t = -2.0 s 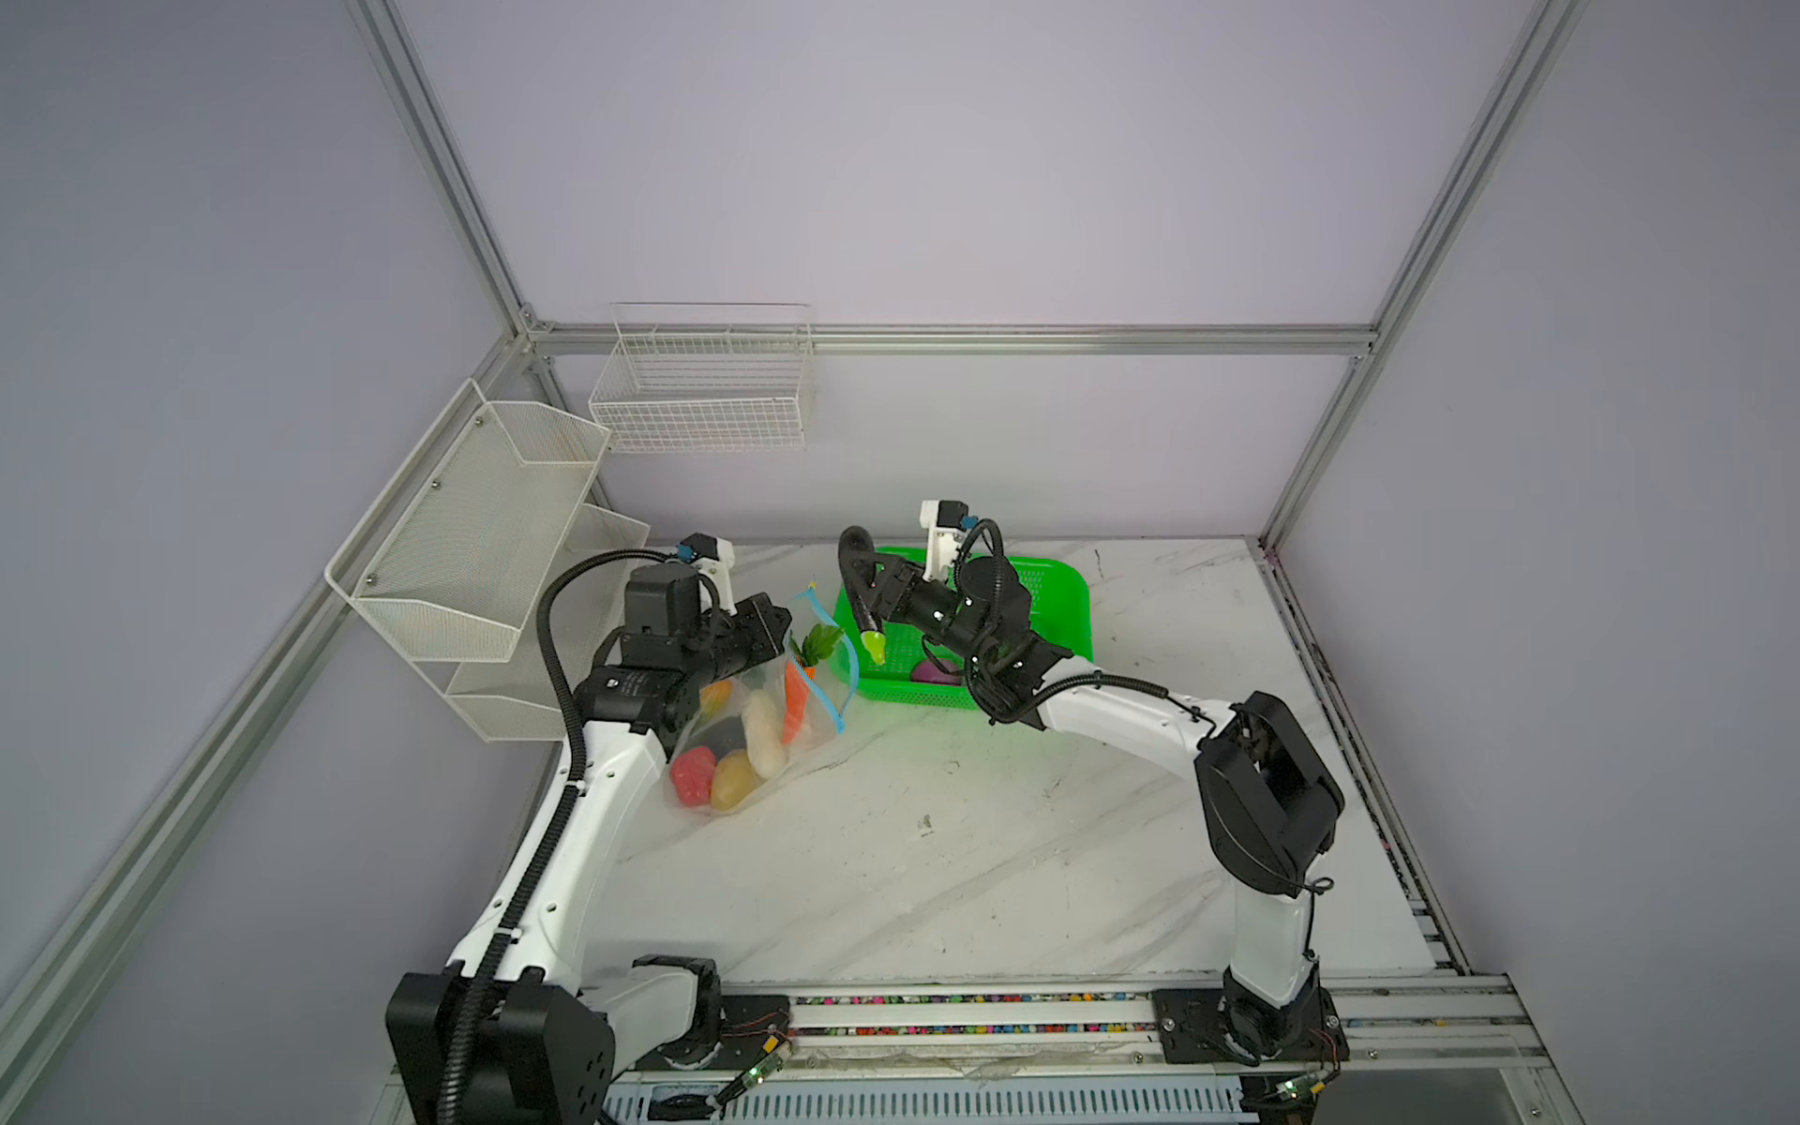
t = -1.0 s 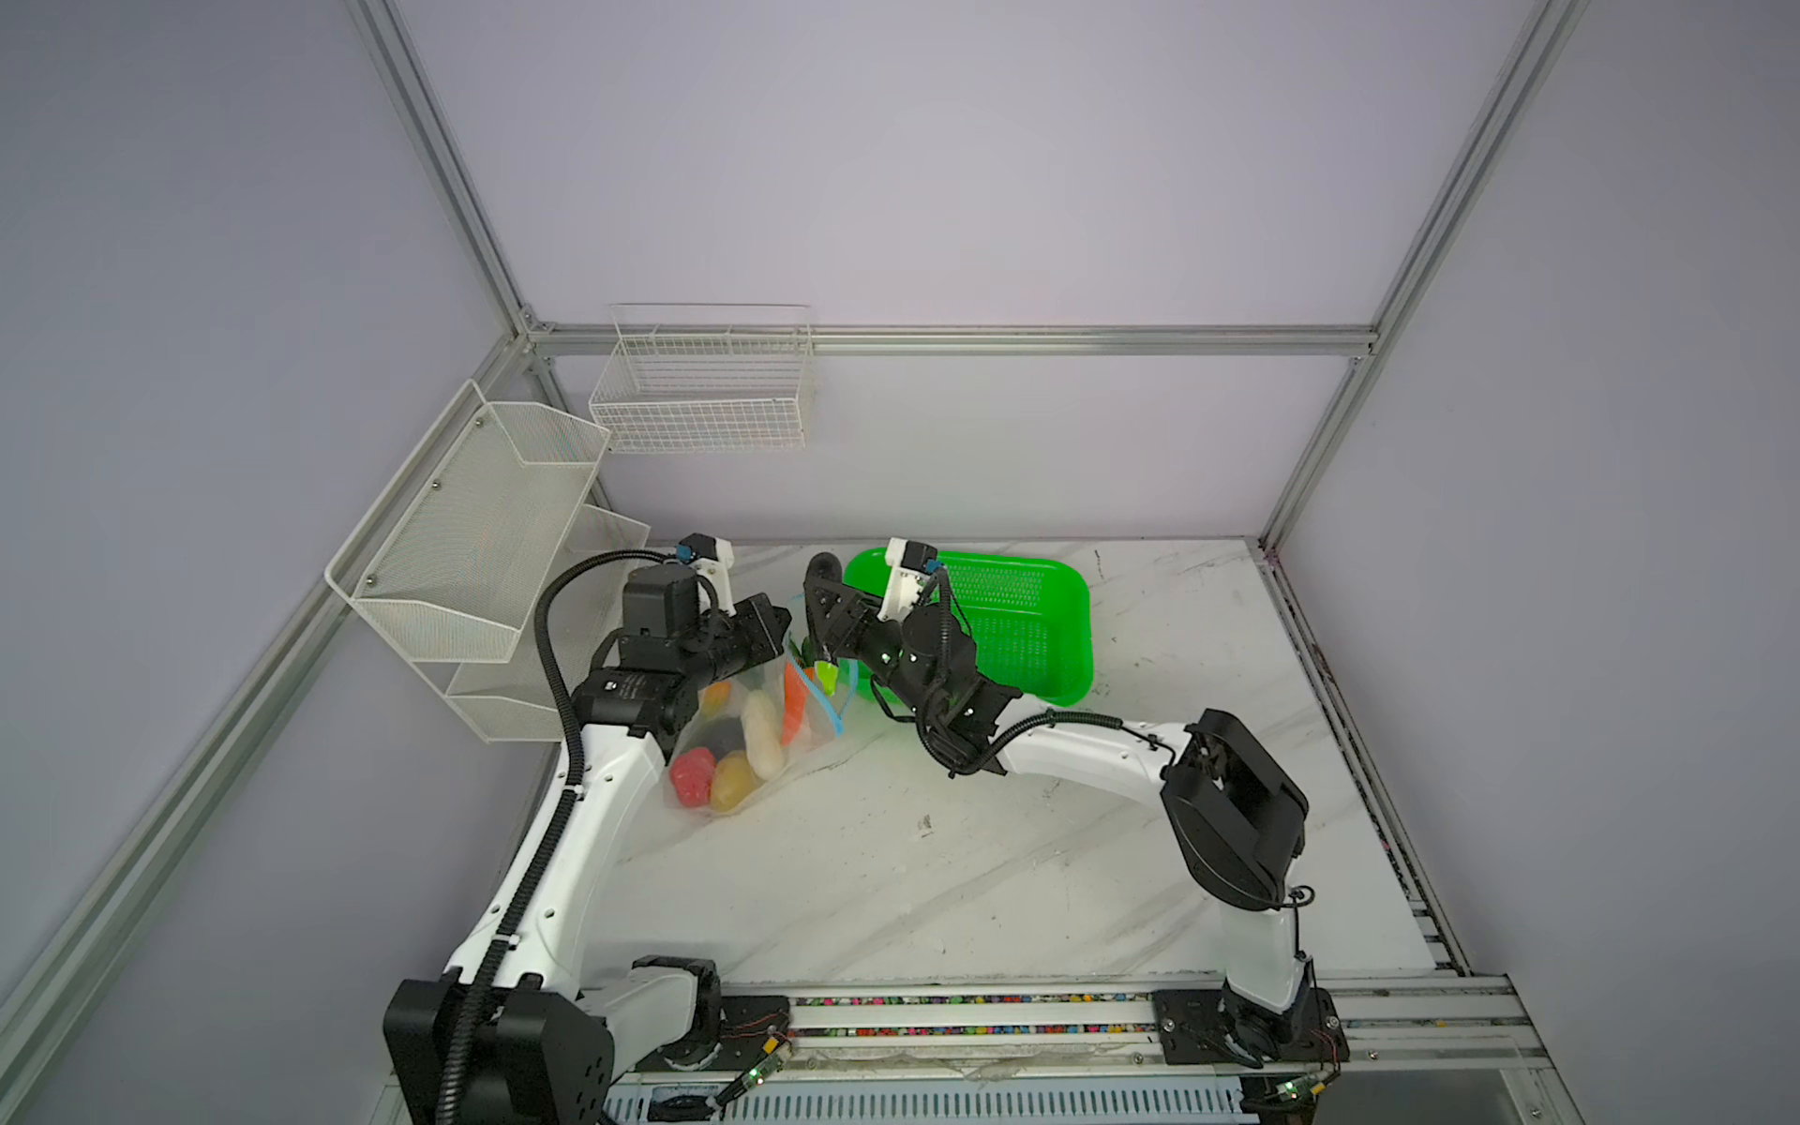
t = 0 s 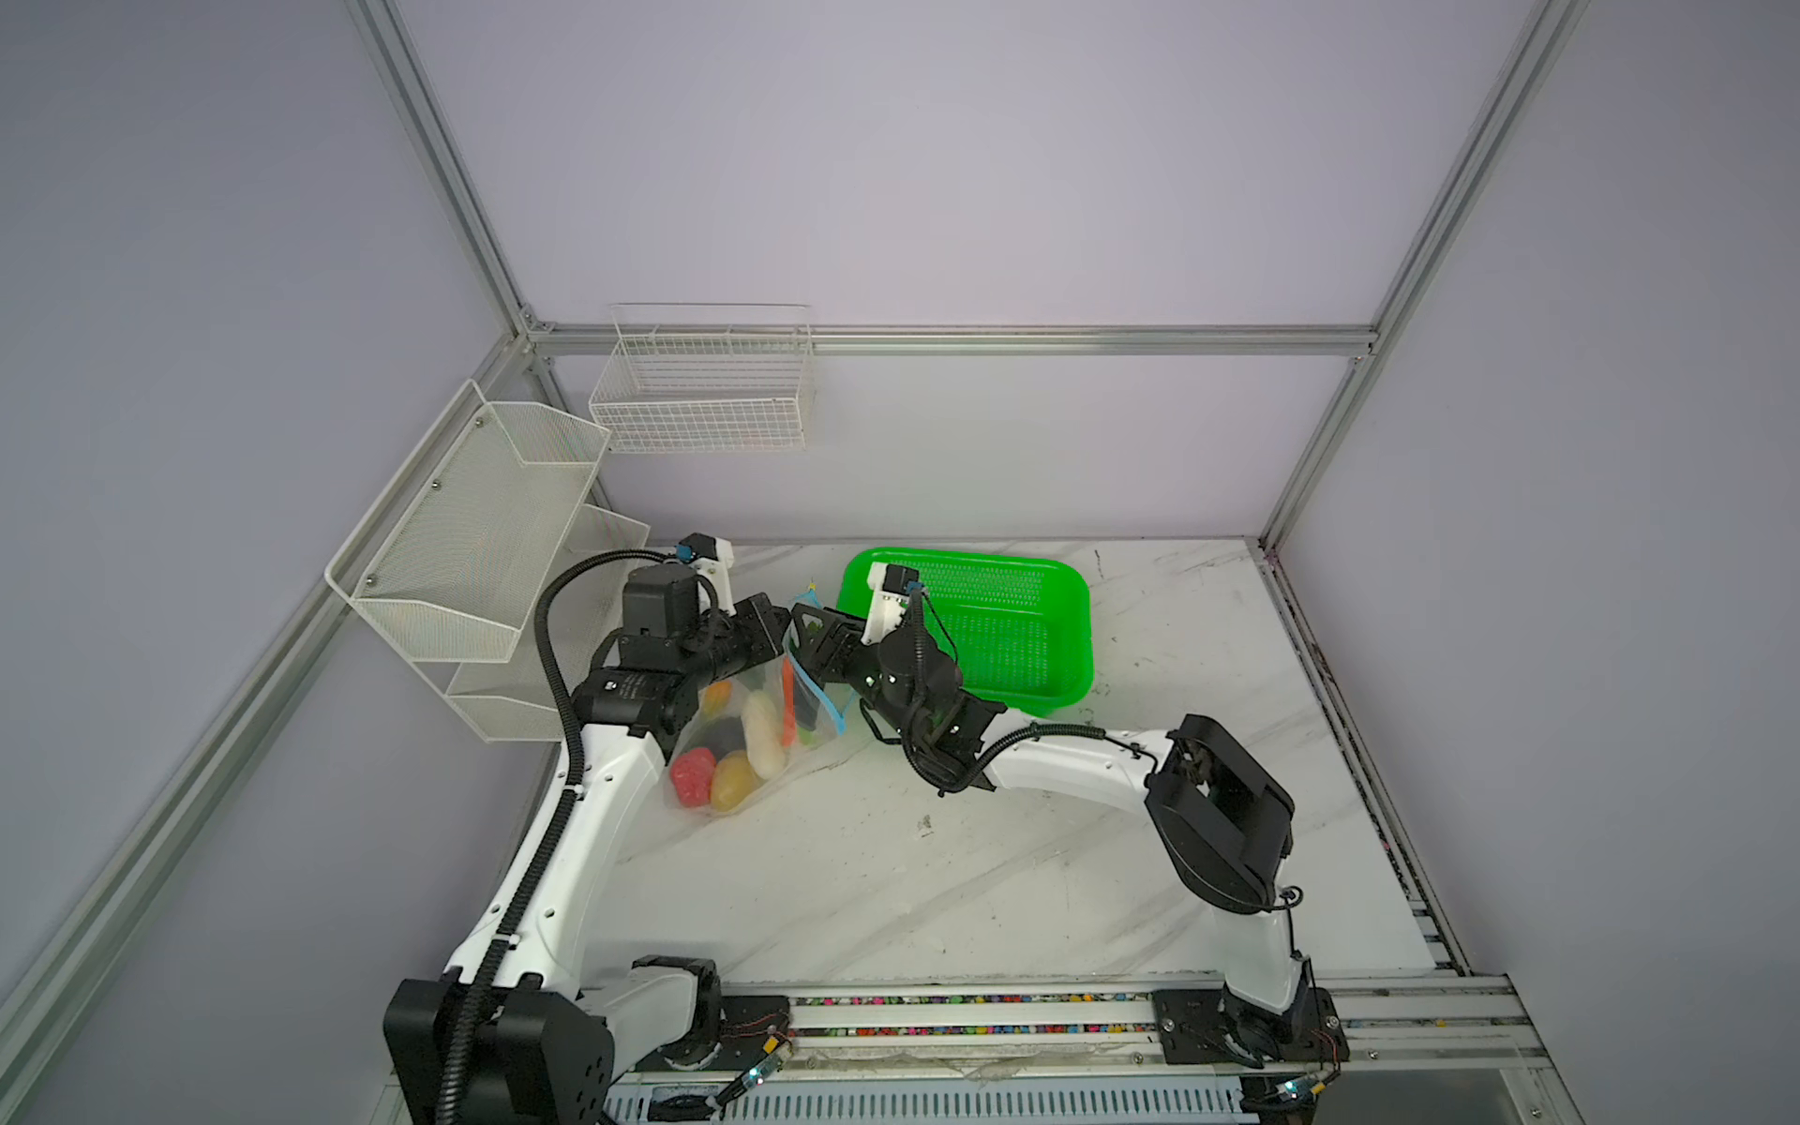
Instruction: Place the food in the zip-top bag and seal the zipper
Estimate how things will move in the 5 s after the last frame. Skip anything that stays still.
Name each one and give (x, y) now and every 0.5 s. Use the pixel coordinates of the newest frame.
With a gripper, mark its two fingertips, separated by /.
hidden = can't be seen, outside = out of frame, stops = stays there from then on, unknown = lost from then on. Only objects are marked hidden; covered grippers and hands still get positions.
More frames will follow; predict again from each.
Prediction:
dark eggplant: (810, 667) (812, 683) (809, 700) stops
robot's right gripper: (795, 608)/(822, 612) (794, 612)/(824, 617) (803, 606)/(842, 606) (871, 572)/(909, 572) (912, 539)/(949, 542) (913, 489)/(947, 496) (906, 513)/(944, 511) (920, 596)/(959, 590) (915, 652)/(960, 643) (911, 675)/(961, 662) (913, 680)/(952, 670)

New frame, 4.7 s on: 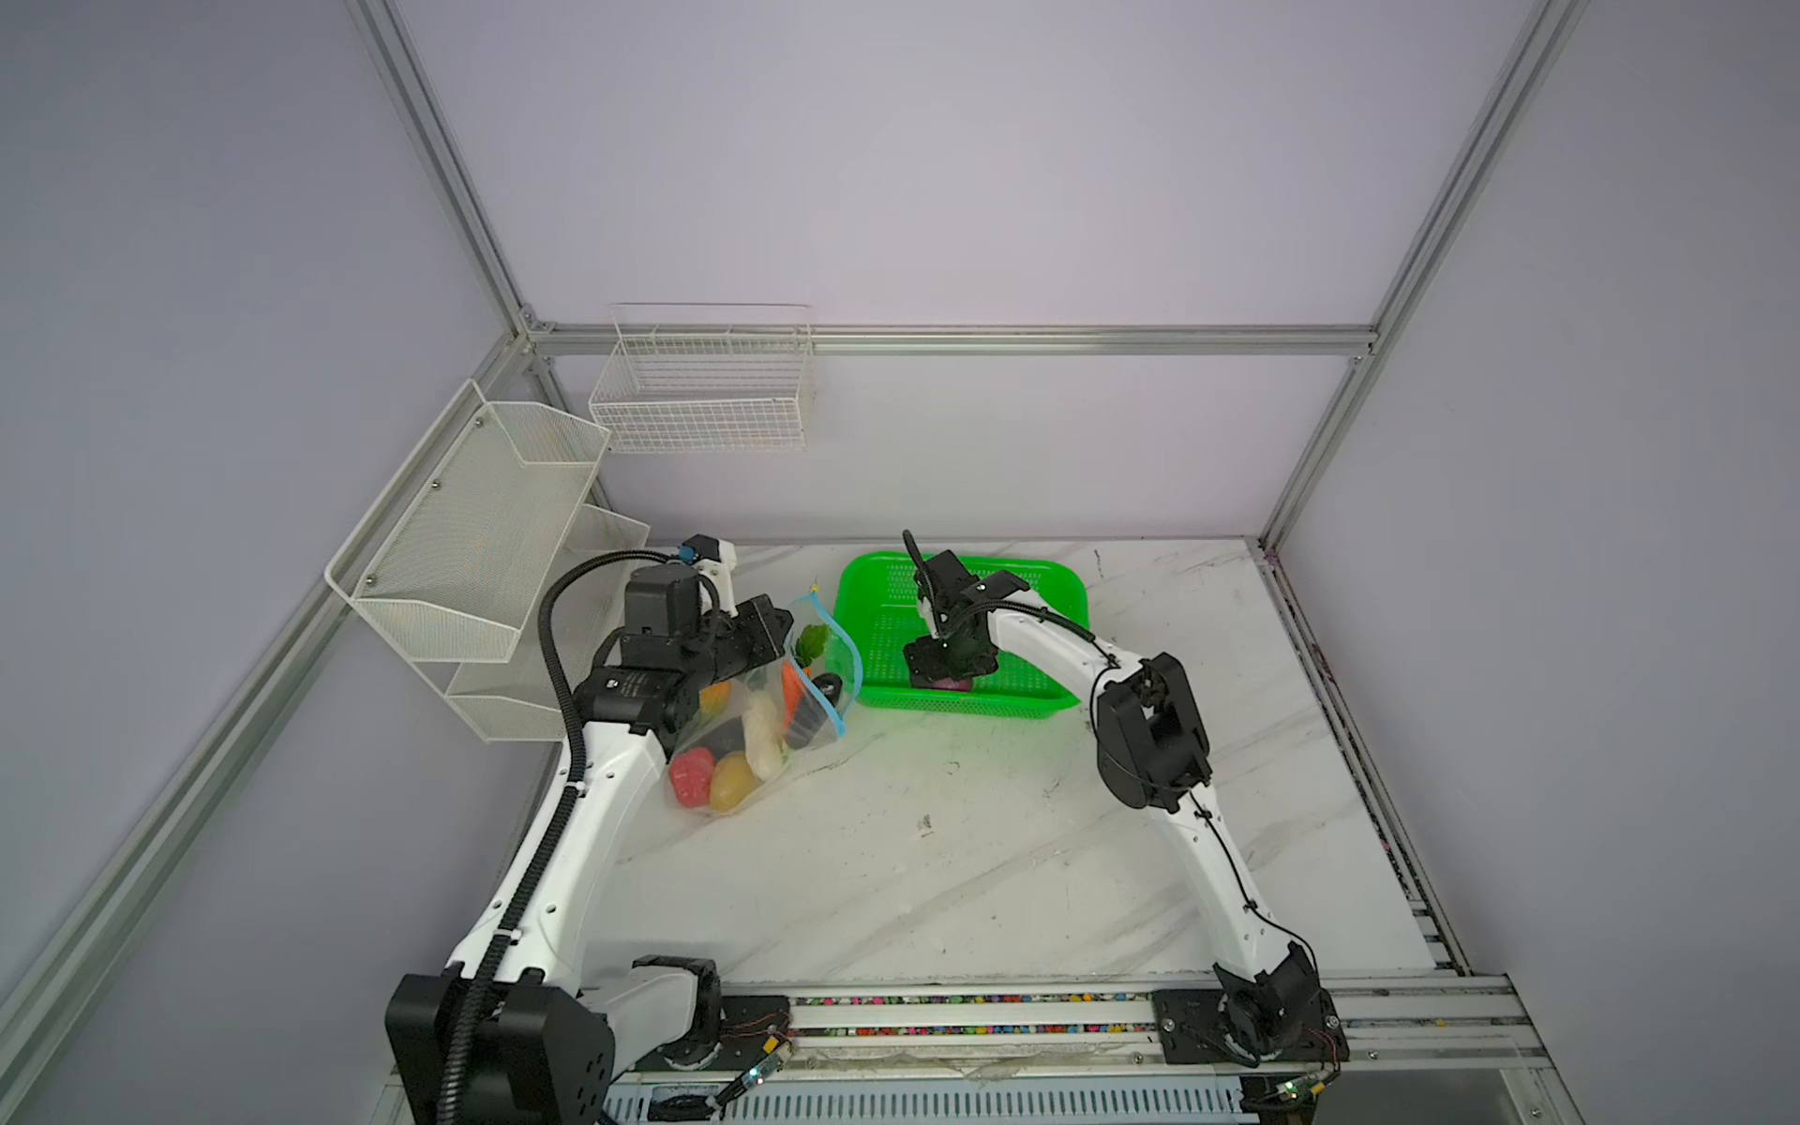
purple onion: (948, 675) (946, 681) (958, 685) (964, 685) (962, 685) (963, 687) (965, 689) (973, 692) (982, 694) (982, 692) (959, 641)
robot's right gripper: (912, 684)/(959, 672) (914, 676)/(950, 668) (922, 661)/(956, 655) (933, 660)/(987, 648) (929, 690)/(986, 672) (937, 698)/(984, 683) (939, 680)/(973, 670) (942, 684)/(990, 672) (952, 710)/(996, 696) (950, 694)/(994, 682) (917, 629)/(959, 622)

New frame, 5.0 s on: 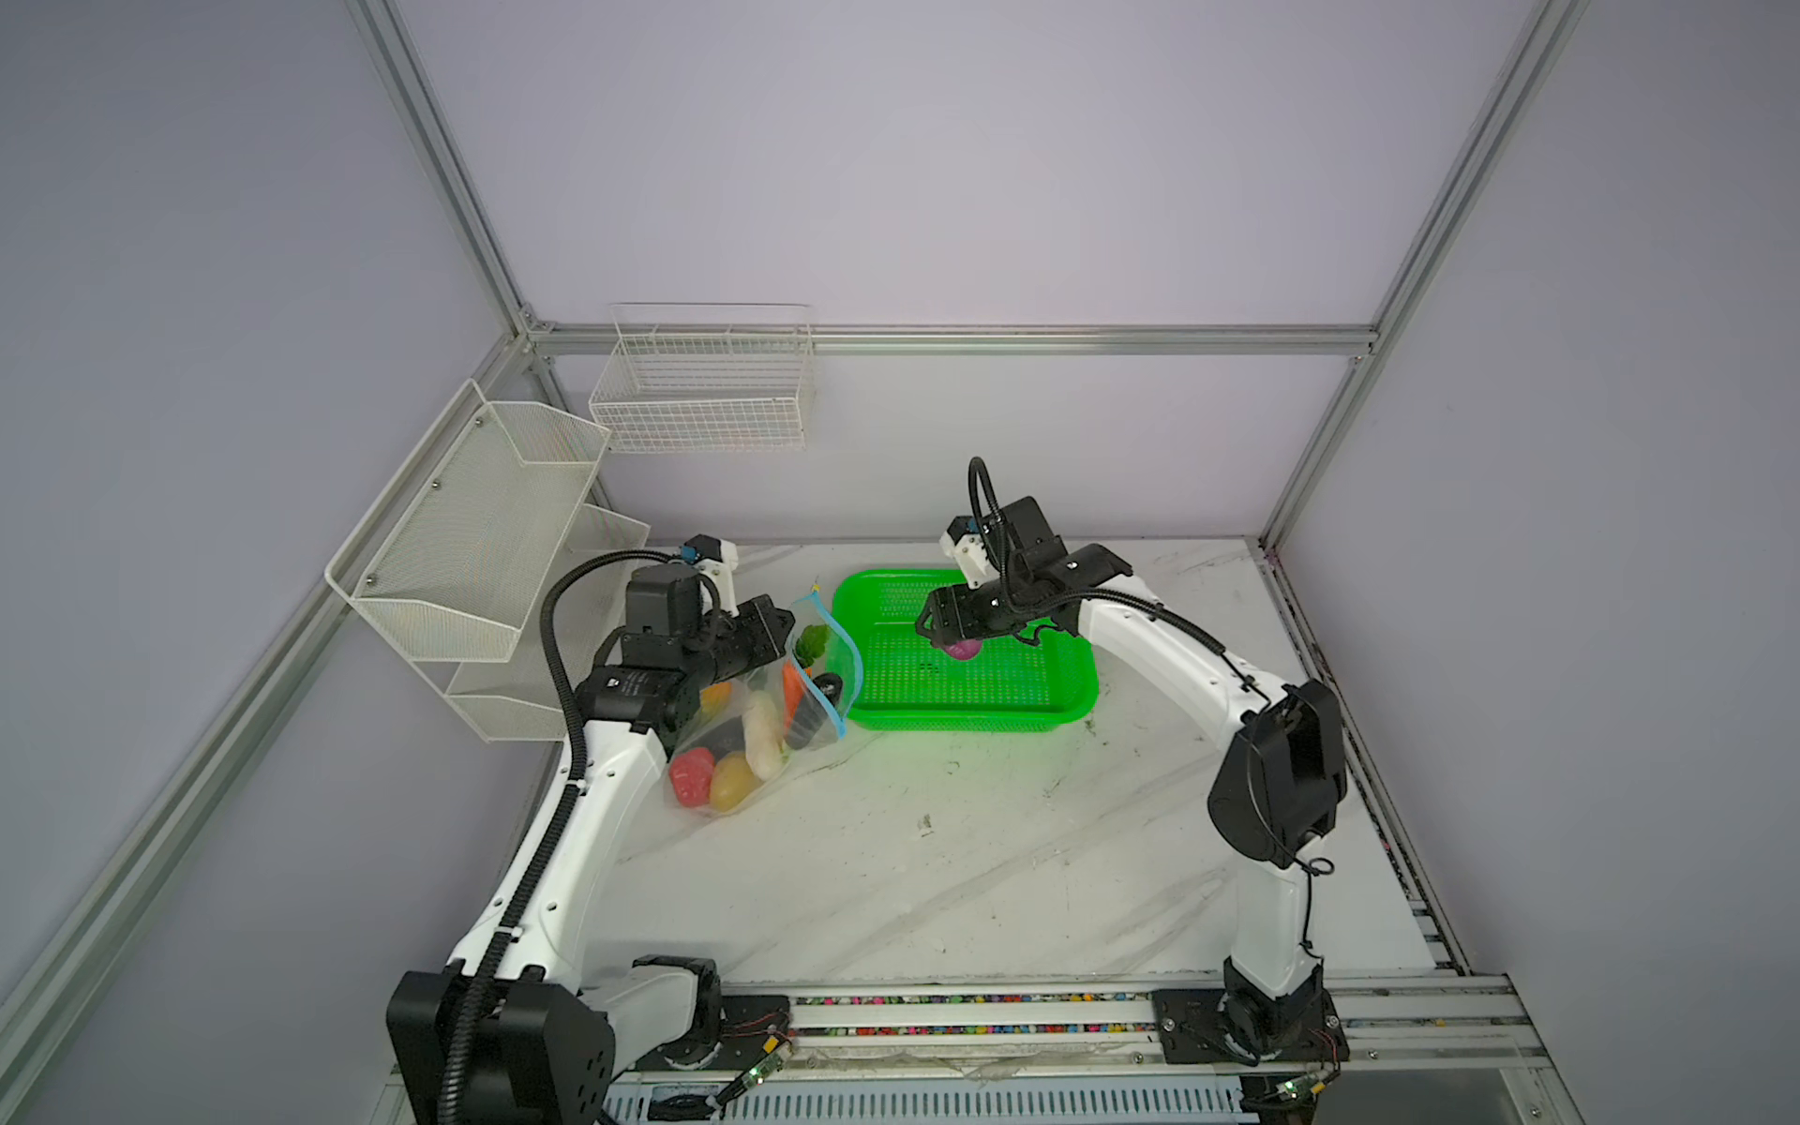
purple onion: (959, 641) (879, 634) (842, 654) (834, 665) (833, 676) (796, 714) (760, 752) stops
green plastic basket: (965, 650) (965, 650) (965, 650) (965, 650) (965, 650) (965, 650) (965, 650) (964, 649) (962, 641) (960, 608) (959, 592)
robot's right gripper: (917, 629)/(959, 622) (834, 615)/(868, 603) (794, 651)/(824, 641) (791, 652)/(818, 642) (784, 658)/(815, 647) (782, 651)/(817, 637) (819, 632)/(847, 620) (920, 717)/(948, 707) (929, 743)/(955, 735) (933, 676)/(959, 670) (918, 665)/(946, 666)

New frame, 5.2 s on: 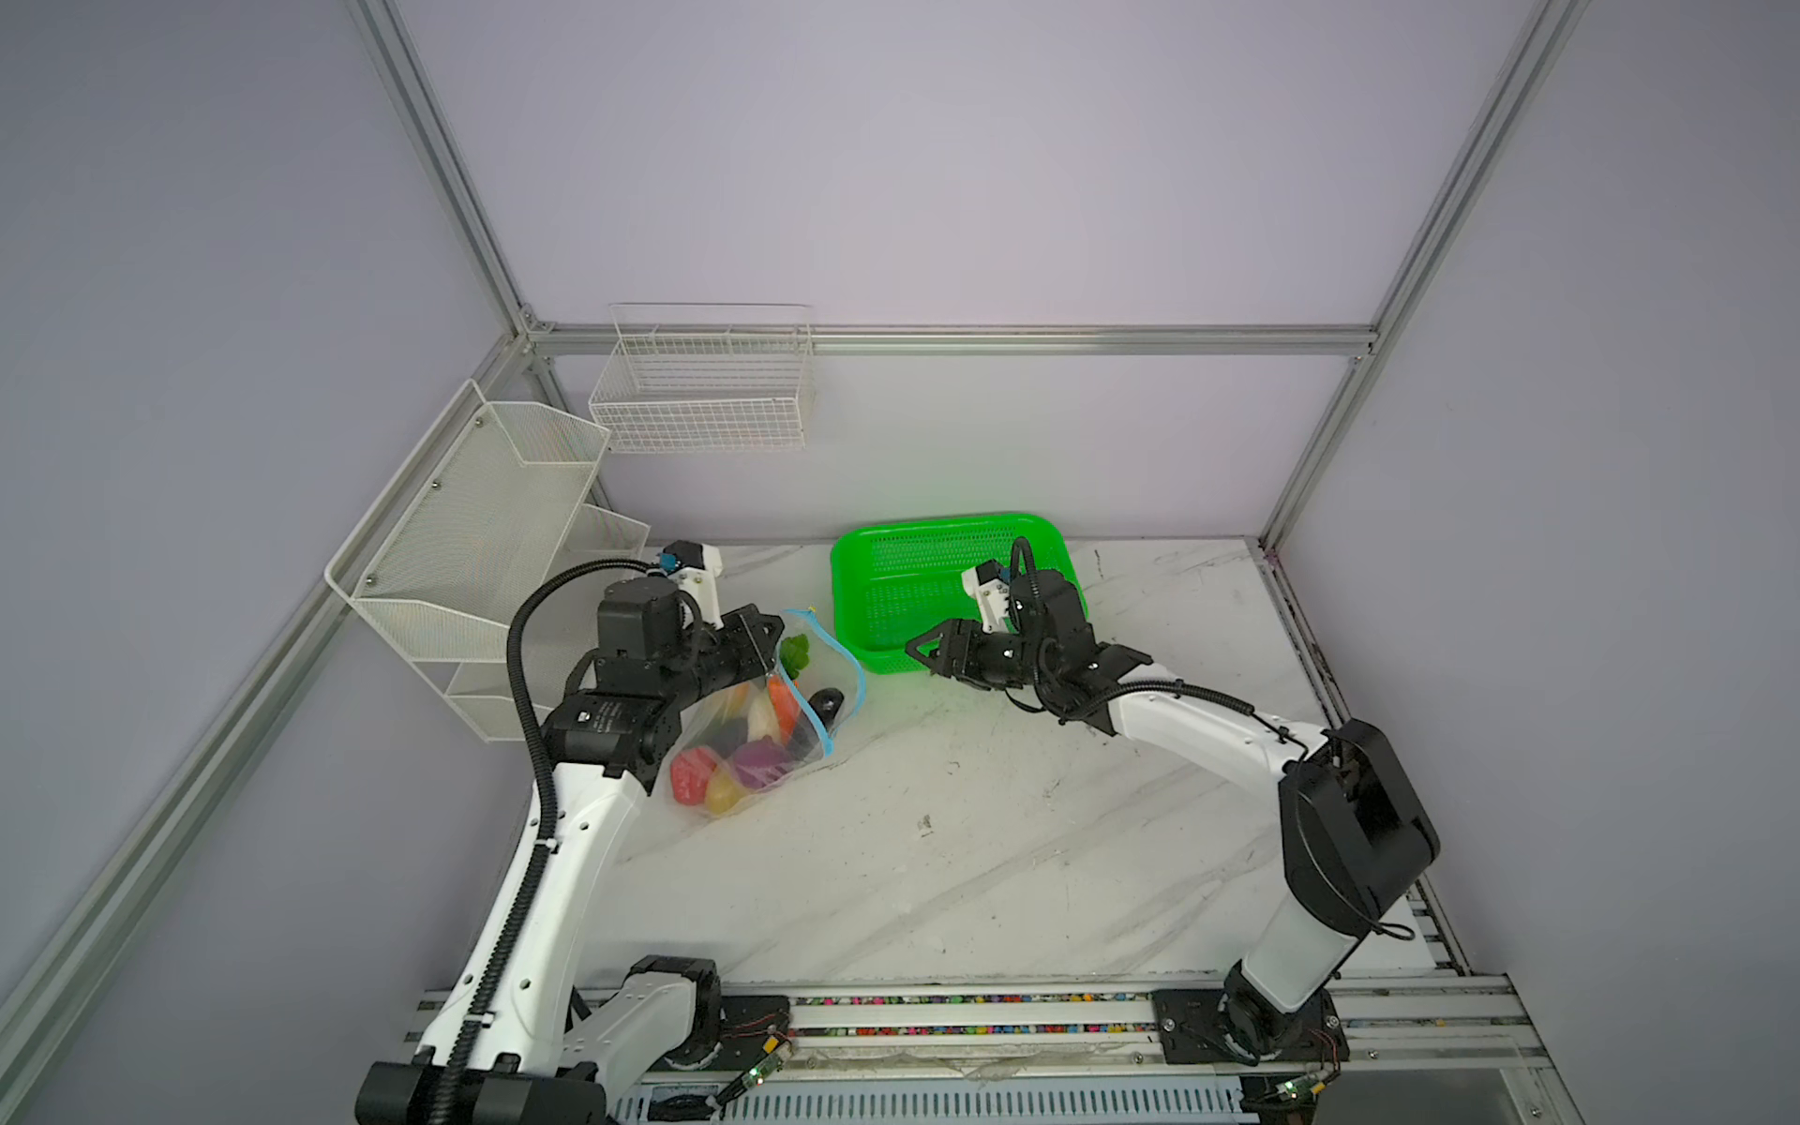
clear zip-top bag with blue zipper: (762, 720) (762, 720) (764, 713) (800, 675) (819, 662) (817, 676) (838, 679) stops
dark eggplant: (810, 723) (810, 723) (805, 711) (802, 661) (804, 645) (813, 664) (839, 674) stops
purple onion: (759, 762) (759, 762) (759, 759) (800, 731) (820, 722) (814, 731) (830, 727) stops
robot's left gripper: (781, 624)/(782, 623) (783, 625)/(785, 624) (783, 624)/(785, 624) (773, 604)/(775, 604) (766, 591)/(767, 590) (799, 618)/(801, 617) stops
robot's right gripper: (907, 648)/(929, 657) (843, 673)/(862, 686) (843, 671)/(844, 673) (822, 614)/(823, 614) (821, 565)/(822, 565) (824, 594)/(826, 594) (815, 599)/(840, 591) (923, 688)/(948, 627) (899, 680)/(915, 646) (897, 663)/(906, 644) (900, 652)/(903, 646)

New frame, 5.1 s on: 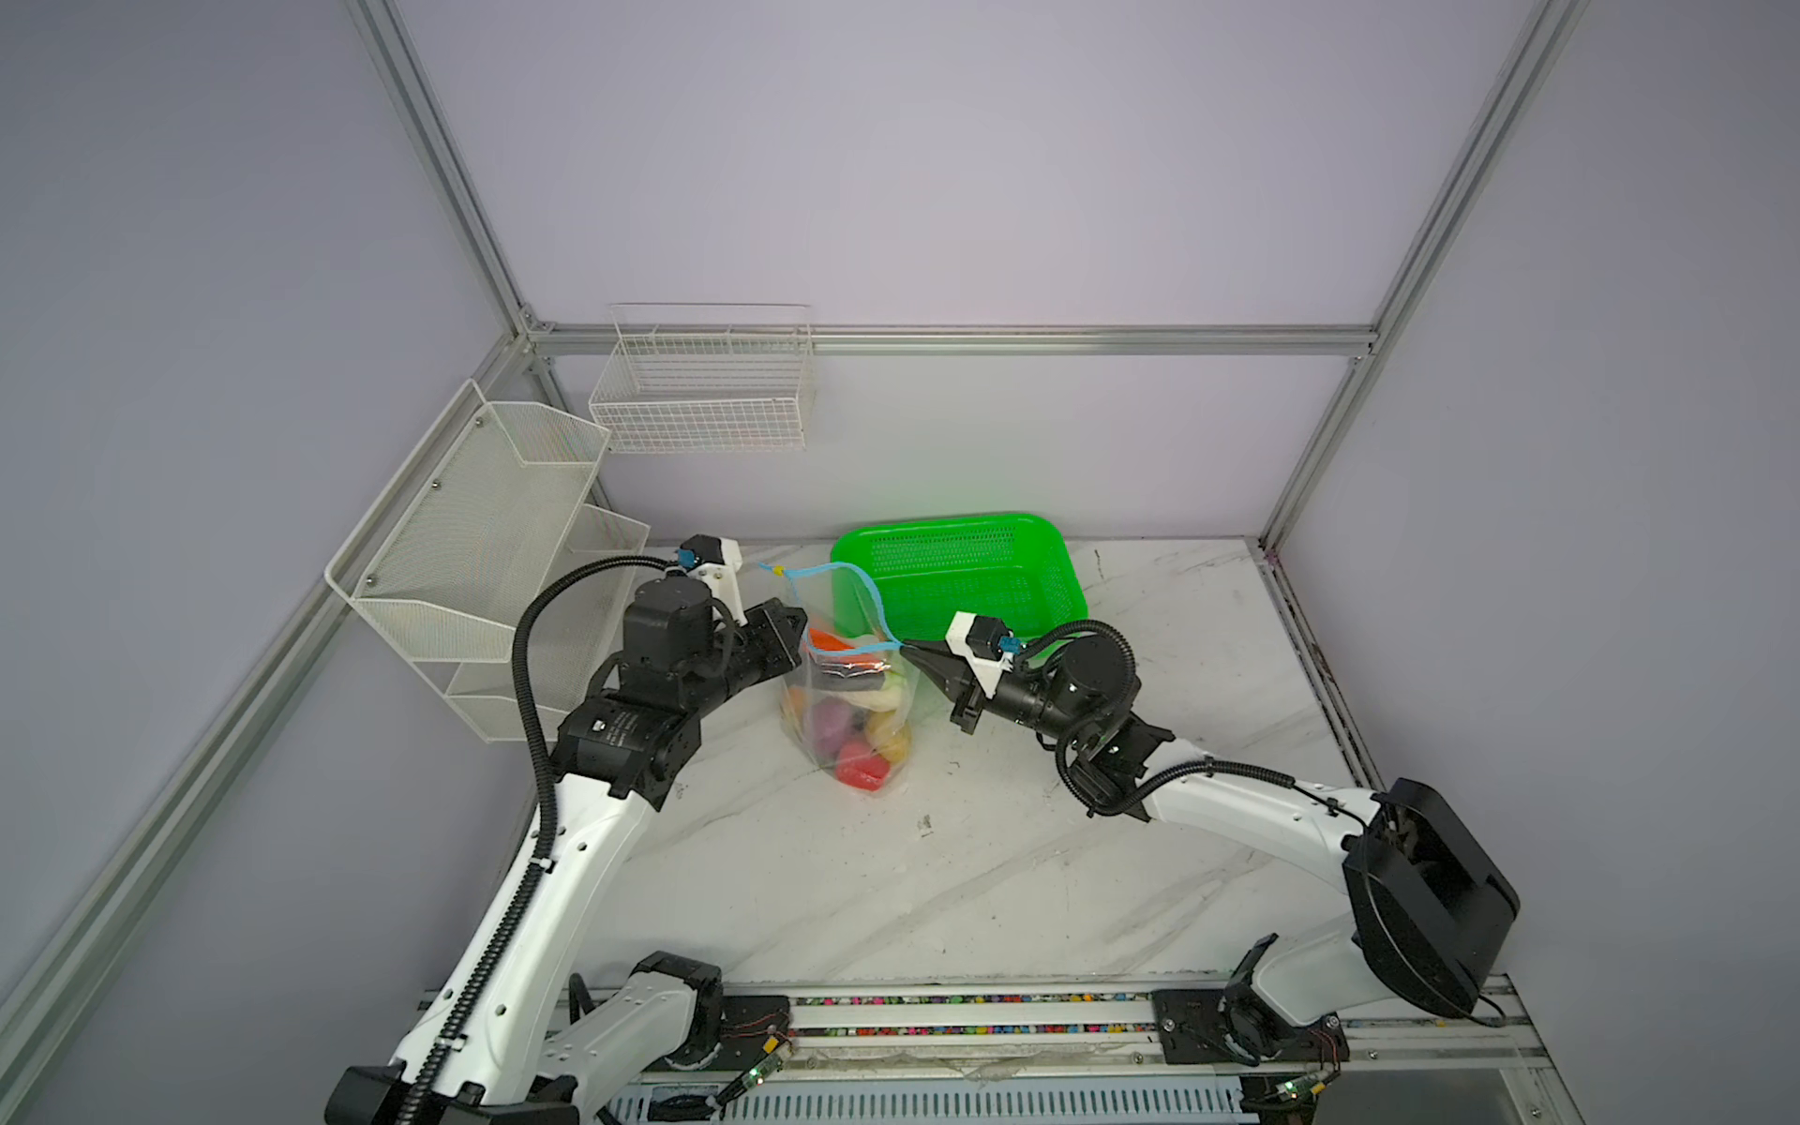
clear zip-top bag with blue zipper: (847, 675) (866, 686) (900, 674) (918, 670) (920, 672) (920, 672) (921, 670) (920, 668) (910, 660) (922, 687) (929, 693)
dark eggplant: (841, 672) (835, 703) (880, 699) (907, 692) (908, 692) (908, 692) (908, 692) (904, 691) (879, 689) (899, 727) (902, 729)
purple onion: (830, 723) (863, 745) (910, 731) (937, 726) (937, 726) (937, 726) (937, 726) (932, 724) (908, 718) (941, 749) (943, 751)
robot's left gripper: (804, 616)/(805, 615) (795, 620)/(822, 611) (751, 603)/(806, 609) (765, 624)/(822, 658) (764, 618)/(807, 648) (780, 591)/(814, 626) (804, 603)/(819, 622) (815, 612)/(816, 613) (815, 594)/(817, 595) (805, 634)/(806, 634) (820, 639)/(821, 640)
robot's right gripper: (902, 650)/(905, 645) (928, 622)/(929, 620) (982, 590)/(982, 588) (997, 607)/(997, 604) (1005, 608)/(1005, 606) (1005, 604)/(1005, 602) (1004, 606)/(1004, 604) (1004, 606)/(1004, 604) (1009, 585)/(1010, 583) (1025, 582)/(1025, 580) (1025, 609)/(1027, 599)

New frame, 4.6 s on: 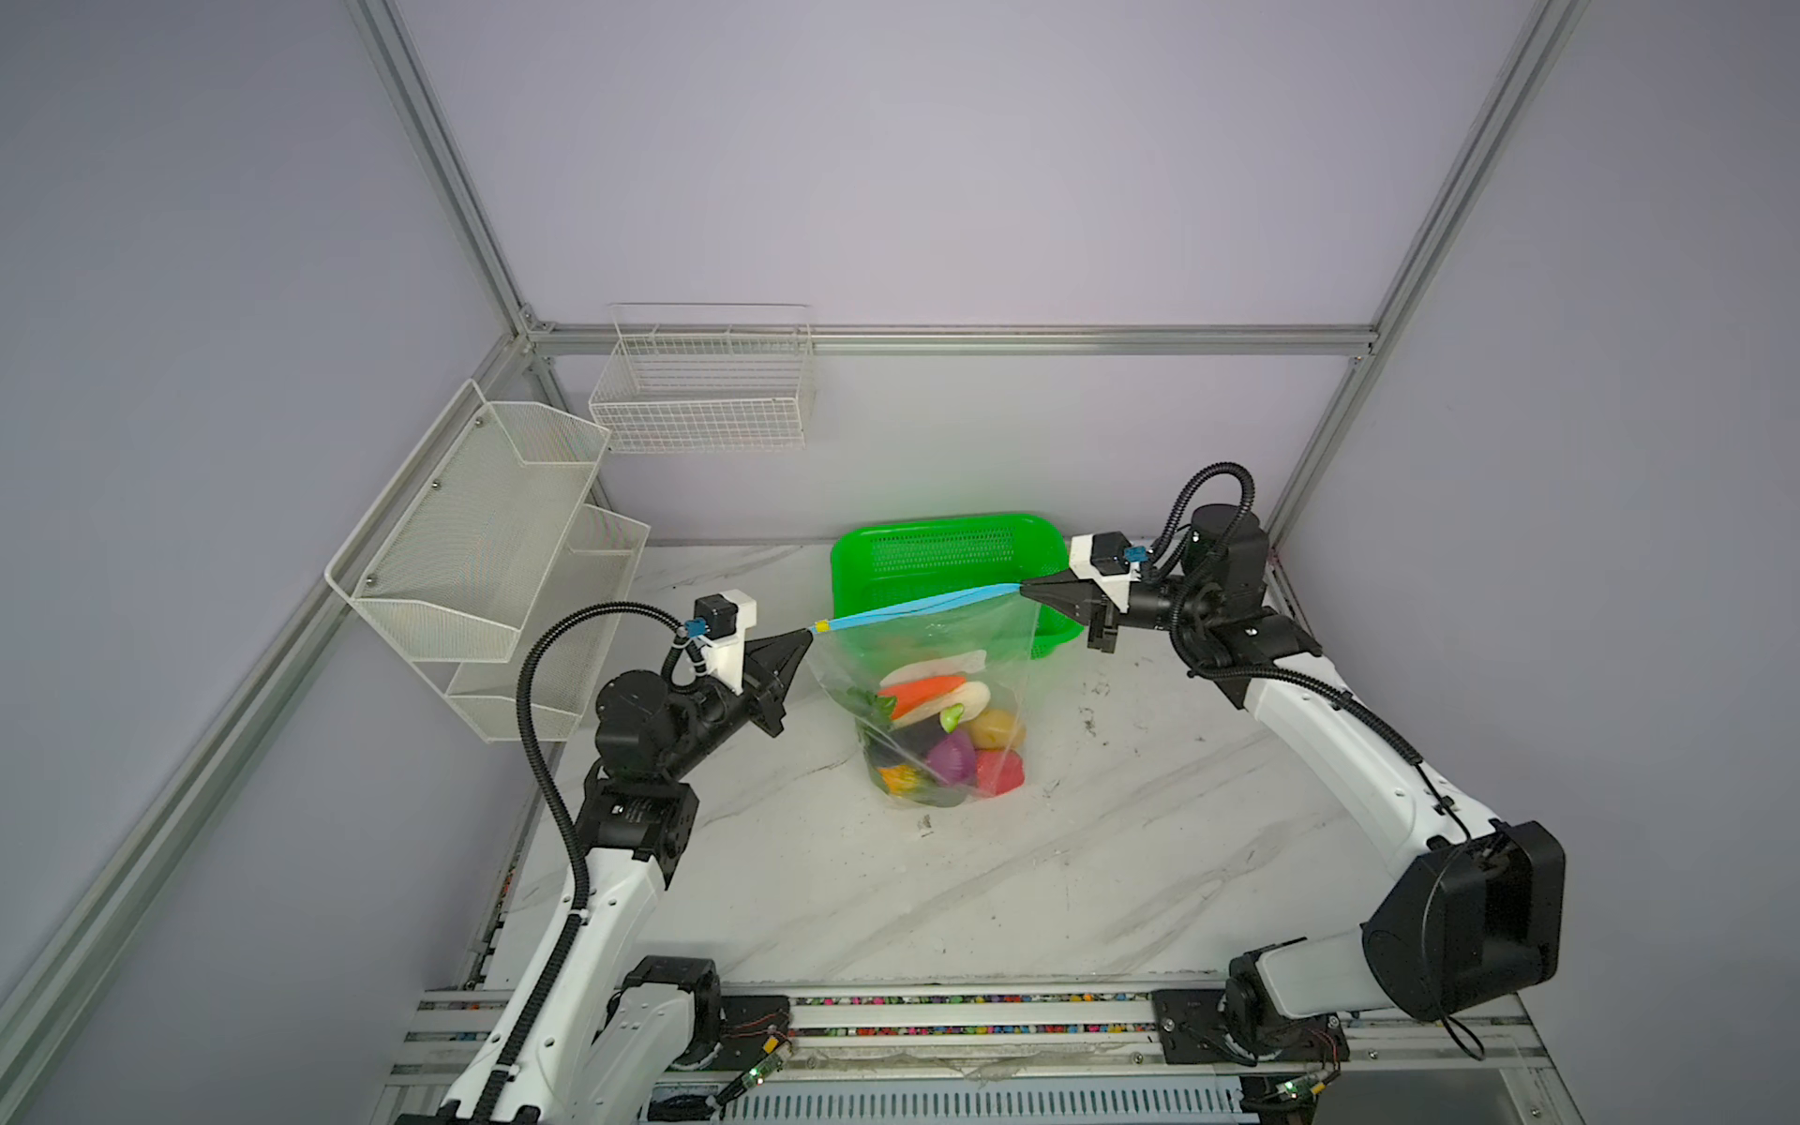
clear zip-top bag with blue zipper: (925, 695) (930, 692) (931, 700) (932, 713) (937, 727) (937, 731) (937, 731) (935, 731) (926, 731) (915, 728) (906, 726)
purple onion: (951, 757) (941, 750) (939, 748) (946, 759) (951, 768) (951, 768) (951, 768) (949, 769) (939, 774) (918, 779) (903, 779)
robot's left gripper: (807, 634)/(808, 635) (822, 641)/(824, 642) (844, 656)/(846, 658) (862, 660)/(863, 662) (872, 670)/(873, 672) (873, 672)/(874, 674) (873, 670)/(873, 672) (869, 668)/(870, 670) (858, 664)/(859, 666) (843, 652)/(844, 654) (824, 641)/(826, 643)
robot's right gripper: (1025, 588)/(1025, 586) (1024, 615)/(1028, 594) (966, 626)/(966, 579) (903, 658)/(895, 611) (899, 668)/(885, 619) (892, 684)/(878, 647) (887, 680)/(880, 662) (885, 671)/(882, 662) (881, 666)/(877, 658) (880, 659)/(877, 650) (887, 650)/(885, 641)

